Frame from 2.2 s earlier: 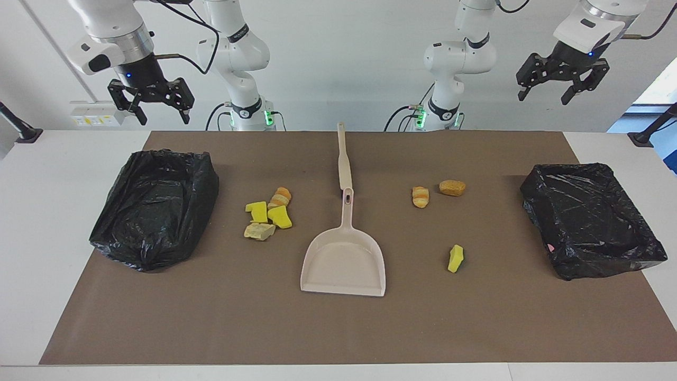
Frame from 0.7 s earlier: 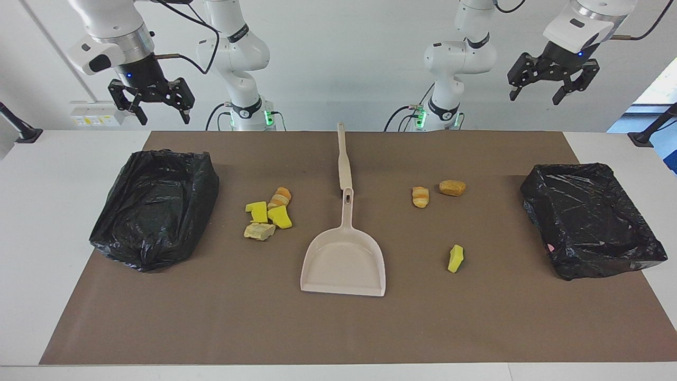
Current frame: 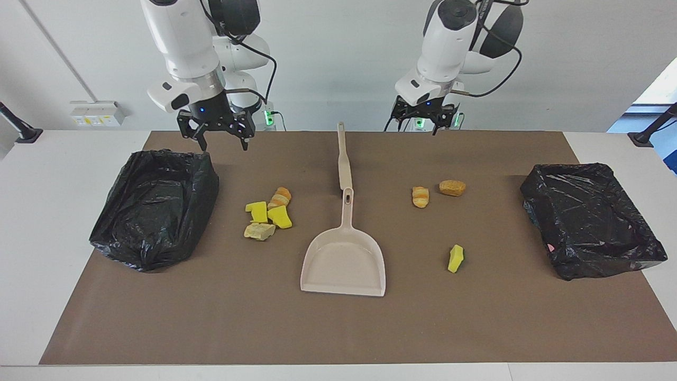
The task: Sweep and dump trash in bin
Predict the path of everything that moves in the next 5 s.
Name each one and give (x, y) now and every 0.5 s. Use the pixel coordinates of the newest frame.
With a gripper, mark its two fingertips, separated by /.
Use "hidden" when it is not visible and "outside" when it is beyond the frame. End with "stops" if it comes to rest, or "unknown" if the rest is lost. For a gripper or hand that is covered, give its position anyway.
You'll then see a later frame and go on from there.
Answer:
beige dustpan: (343, 255) (343, 255) (343, 255) (343, 255) (342, 254) (338, 251) (315, 249) (300, 235) (315, 219) (338, 210) (344, 208)
beige hand brush: (344, 162) (344, 162) (344, 162) (344, 162) (344, 162) (344, 162) (357, 161) (404, 164) (452, 168) (479, 170) (467, 170)
robot's left gripper: (385, 131)/(414, 135) (347, 141)/(374, 144) (332, 143)/(357, 147) (333, 144)/(353, 147) (333, 142)/(350, 144) (338, 143)/(345, 143) (352, 136)/(359, 136) (400, 136)/(408, 134) (443, 144)/(450, 140) (460, 142)/(467, 139) (451, 140)/(457, 138)
robot's right gripper: (222, 168)/(259, 168) (296, 200)/(327, 203) (332, 210)/(361, 213) (334, 218)/(362, 221) (344, 218)/(353, 219) (330, 214)/(341, 214) (280, 207)/(291, 203) (251, 208)/(258, 200) (284, 205)/(288, 197) (308, 200)/(311, 192) (318, 199)/(320, 190)

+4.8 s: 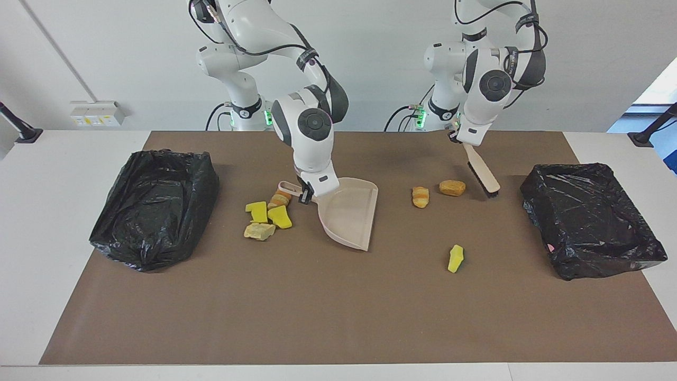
beige dustpan: (341, 210) (350, 206) (350, 206) (349, 202) (345, 200) (345, 200) (345, 200) (347, 203) (361, 205) (368, 202) (368, 202)
beige hand brush: (478, 167) (449, 174) (435, 182) (417, 191) (392, 187) (373, 187) (406, 202) (464, 232) (500, 251) (495, 261) (493, 259)
striped bread piece: (420, 197) (420, 197) (411, 199) (392, 205) (371, 207) (341, 213) (342, 213) (340, 215) (353, 217) (361, 213) (361, 213)
brown bread piece: (452, 187) (437, 188) (424, 192) (405, 198) (381, 195) (348, 192) (350, 194) (352, 197) (365, 200) (373, 197) (373, 197)
robot's left gripper: (458, 140)/(465, 138) (437, 145)/(444, 144) (420, 159)/(427, 159) (410, 164)/(418, 163) (388, 159)/(395, 159) (361, 154)/(368, 156) (395, 169)/(403, 169) (459, 198)/(468, 200) (500, 219)/(509, 222) (499, 228)/(508, 232) (486, 215)/(494, 219)
robot's right gripper: (315, 200)/(317, 191) (318, 199)/(320, 190) (318, 198)/(320, 190) (317, 195)/(319, 187) (313, 193)/(315, 184) (313, 193)/(315, 184) (313, 192)/(315, 184) (315, 191)/(318, 183) (330, 191)/(334, 183) (336, 188)/(340, 180) (336, 188)/(339, 181)

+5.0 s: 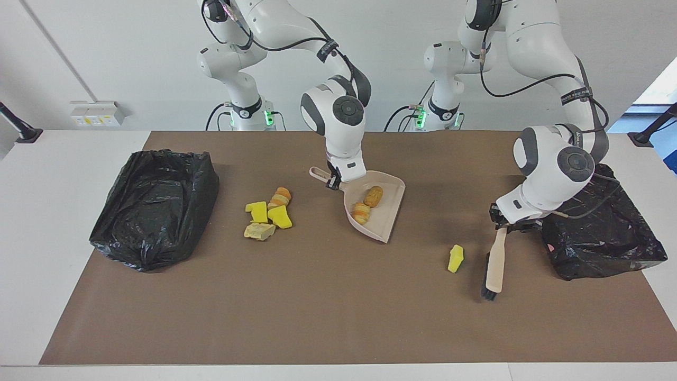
beige hand brush: (495, 261) (465, 236) (429, 195) (409, 189) (394, 185) (393, 178) (399, 162) (403, 152) (399, 163) (401, 167) (406, 170)
narrow yellow sponge piece: (456, 258) (442, 247) (405, 213) (391, 210) (381, 208) (381, 202) (391, 192) (396, 188) (389, 191) stops
robot's left gripper: (488, 216)/(495, 220) (459, 195)/(465, 200) (439, 170)/(445, 174) (411, 160)/(418, 164) (401, 156)/(408, 159) (396, 147)/(403, 150) (398, 134)/(406, 135) (404, 113)/(412, 114) (396, 133)/(404, 134) (392, 140)/(399, 142) (406, 140)/(413, 141)

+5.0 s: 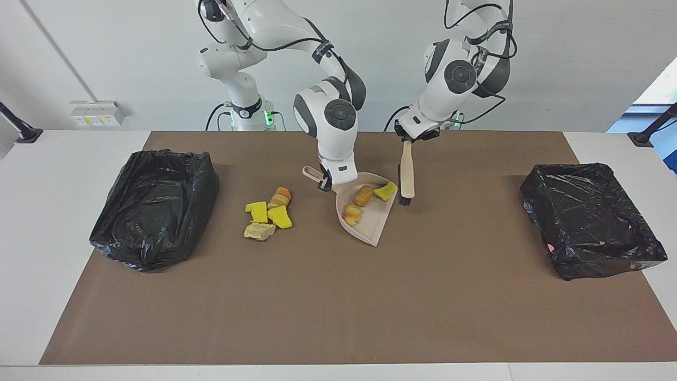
beige dustpan: (361, 204) (345, 202) (242, 194) (190, 189) (108, 179) (97, 181) (98, 183) (92, 178) (137, 186) (218, 208) (300, 225)
beige hand brush: (406, 170) (414, 169) (370, 145) stops
striped bread piece: (352, 215) (335, 214) (223, 203) (172, 198) (97, 189) (118, 198) (149, 206) stops
brown bread piece: (363, 196) (348, 194) (246, 181) (195, 176) (119, 168) (125, 176) (142, 186) (145, 189) (139, 190) stops
narrow yellow sponge piece: (385, 192) (372, 188) (276, 177) (227, 173) (152, 169) (154, 173) (167, 173) stops
robot's left gripper: (407, 140)/(414, 141) (395, 132)/(402, 131) (362, 122)/(368, 122) (358, 122)/(365, 121) (358, 122)/(367, 122) (352, 126)/(372, 125) (377, 135)/(402, 134) (423, 145)/(455, 146) (489, 121)/(527, 123) (503, 116)/(542, 118) (516, 113)/(554, 114)
robot's right gripper: (324, 188)/(328, 180) (281, 178)/(287, 170) (195, 167)/(203, 159) (102, 155)/(112, 147) (58, 147)/(69, 140) (52, 155)/(60, 147) (45, 158)/(54, 150) (34, 128)/(47, 122) (101, 144)/(115, 140) (200, 163)/(213, 161) (292, 184)/(303, 184)

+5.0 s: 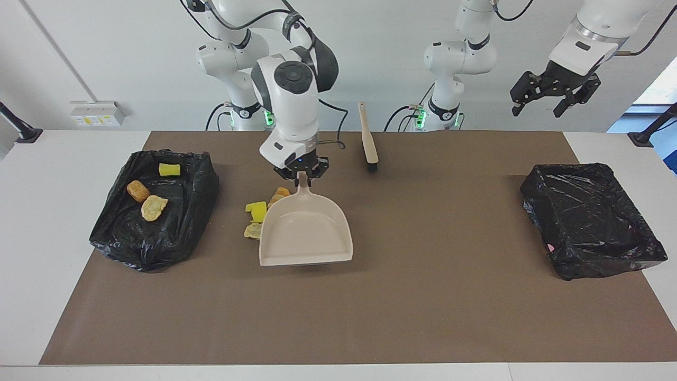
beige dustpan: (306, 226) (363, 236) (384, 238) stops
beige hand brush: (369, 143) (369, 143) (369, 143) (369, 143) (369, 143) (369, 143) (369, 143) (369, 143) (367, 143) (330, 138) (271, 163)
robot's left gripper: (517, 113)/(555, 114) (521, 112)/(559, 112) (520, 112)/(558, 112) (519, 111)/(558, 112) (516, 111)/(554, 112) (505, 112)/(544, 114) (472, 128)/(511, 133) (413, 171)/(446, 177) (375, 197)/(405, 201) (372, 205)/(399, 209) (376, 209)/(390, 211)
robot's right gripper: (298, 185)/(308, 184) (363, 198)/(373, 198) (376, 204)/(386, 204) (375, 205)/(390, 205) (364, 167)/(393, 164) (352, 122)/(377, 118) (353, 118)/(376, 114) (356, 117)/(370, 115) (359, 118)/(365, 118) (326, 110)/(333, 110) (262, 133)/(270, 134)

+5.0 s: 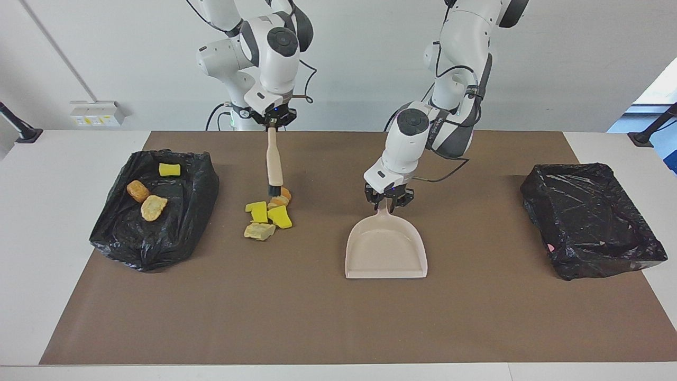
beige dustpan: (385, 239) (382, 243) (380, 227) (373, 208) (370, 199) (367, 194) (366, 193) (366, 193) (369, 194) (374, 197) (376, 199)
beige hand brush: (274, 161) (237, 194) (257, 196) (276, 192) (263, 192) (285, 188) (314, 181) (332, 172) (313, 170) (287, 205) (308, 216)
striped bread piece: (279, 198) (279, 198) (288, 194) (300, 189) (301, 188) (305, 188) (325, 185) (339, 182) (343, 179) (346, 183) (346, 187)
notched yellow sponge piece: (257, 212) (257, 212) (269, 208) (290, 205) (293, 204) (303, 204) (330, 200) (344, 200) (341, 203) (344, 205) (346, 207)
yellow sponge chunk: (279, 217) (279, 217) (288, 216) (310, 213) (314, 213) (324, 212) (345, 215) (356, 217) (360, 218) (366, 222) (371, 224)
pale bread chunk: (259, 231) (259, 231) (267, 229) (290, 224) (294, 223) (305, 224) (313, 227) (315, 229) (315, 229) (316, 228) (327, 224)
robot's left gripper: (374, 208)/(392, 211) (385, 210)/(395, 212) (398, 198)/(406, 204) (396, 185)/(401, 192) (394, 176)/(399, 183) (394, 176)/(397, 184) (393, 175)/(396, 183) (394, 175)/(397, 182) (396, 177)/(399, 184) stops
robot's right gripper: (267, 130)/(275, 131) (233, 163)/(241, 163) (249, 164)/(257, 164) (272, 158)/(280, 158) (256, 158)/(264, 158) (276, 158)/(283, 157) (306, 151)/(313, 149) (331, 139)/(337, 136) (305, 134)/(312, 131) (270, 176)/(278, 174) (293, 184)/(300, 181)

